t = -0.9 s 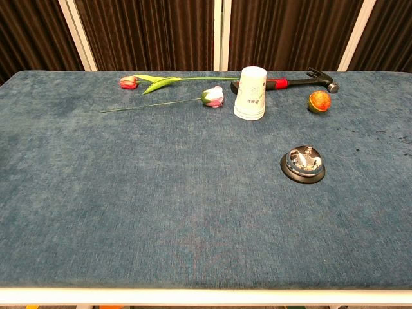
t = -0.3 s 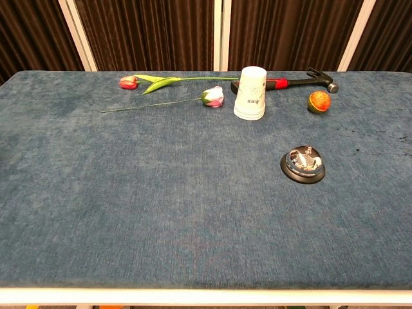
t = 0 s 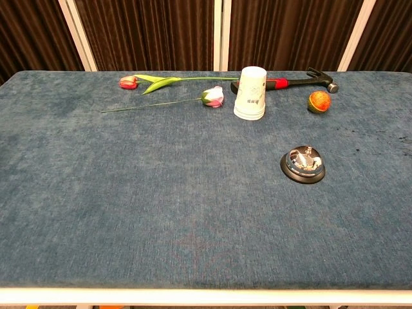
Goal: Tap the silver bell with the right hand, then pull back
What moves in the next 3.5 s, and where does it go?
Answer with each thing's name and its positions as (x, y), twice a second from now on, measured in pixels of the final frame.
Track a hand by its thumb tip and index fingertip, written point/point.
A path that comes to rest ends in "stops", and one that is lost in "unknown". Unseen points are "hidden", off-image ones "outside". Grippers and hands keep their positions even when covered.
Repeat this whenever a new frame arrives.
right robot hand: outside (375, 162)/(339, 136) (348, 165)/(313, 140) (346, 160)/(311, 136) (342, 165)/(307, 140) (340, 170)/(306, 144) (348, 152)/(313, 127) outside

